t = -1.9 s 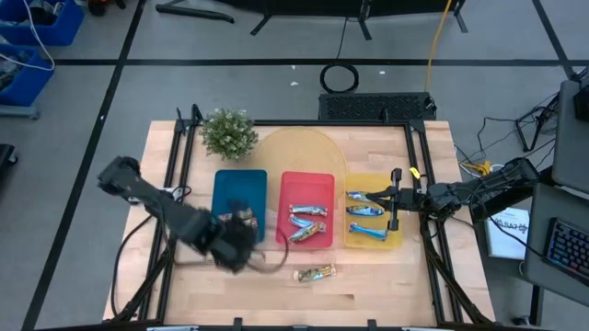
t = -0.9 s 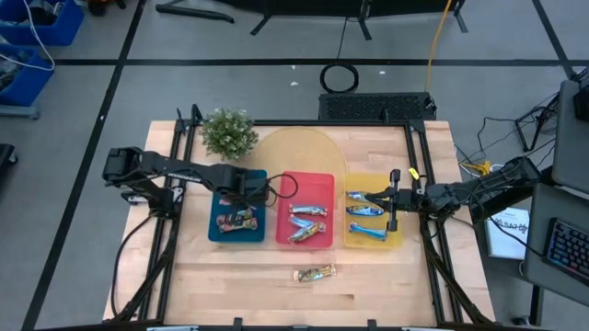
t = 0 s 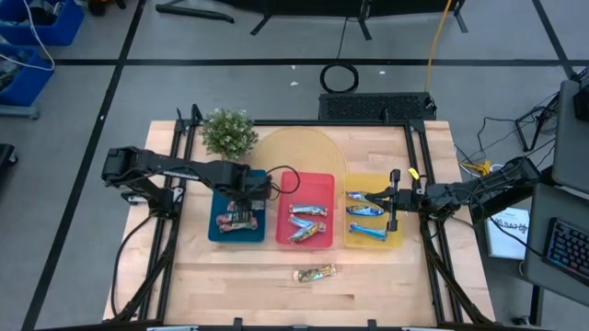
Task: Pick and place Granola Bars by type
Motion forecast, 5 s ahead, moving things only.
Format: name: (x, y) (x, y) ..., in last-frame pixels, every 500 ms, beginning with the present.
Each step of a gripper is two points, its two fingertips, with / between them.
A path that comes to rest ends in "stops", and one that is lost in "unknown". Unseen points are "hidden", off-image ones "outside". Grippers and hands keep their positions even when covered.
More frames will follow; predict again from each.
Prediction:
green and gold granola bar: (315, 273) (315, 273) (315, 273) (315, 273) (315, 273) (315, 273) (315, 273) (315, 273) (315, 273) (311, 275) (309, 251)
robot's left gripper: (247, 194)/(246, 205) (256, 193)/(256, 194) (248, 211)/(248, 211) (233, 203)/(233, 204) (235, 201)/(235, 203) (235, 201)/(235, 203) stops
robot's right gripper: (365, 195)/(365, 195) (365, 195)/(365, 195) (365, 195)/(365, 195) (364, 196)/(364, 196) (364, 193)/(364, 193) (326, 221)/(326, 221) (308, 279)/(303, 268) (314, 285)/(307, 269) (320, 280)/(314, 264) (317, 276)/(315, 272) (294, 231)/(295, 229)

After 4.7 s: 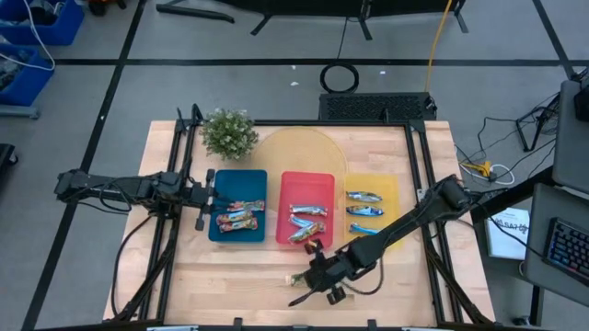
green and gold granola bar: (308, 277) (309, 233) (309, 199) stops
robot's left gripper: (235, 204)/(235, 208) (235, 204)/(235, 208) (235, 204)/(235, 208) (235, 204)/(234, 208) (236, 202)/(235, 205) (228, 195)/(228, 195) (225, 193)/(225, 194) (230, 206)/(230, 207) (230, 212)/(230, 212) (231, 211)/(231, 211) (232, 207)/(232, 208)
robot's right gripper: (309, 277)/(308, 274) (304, 207)/(304, 205) (313, 198)/(313, 196) (309, 197)/(309, 194) (309, 194)/(309, 188) (336, 177)/(336, 177) (366, 179)/(366, 179) (367, 186)/(367, 186) stops

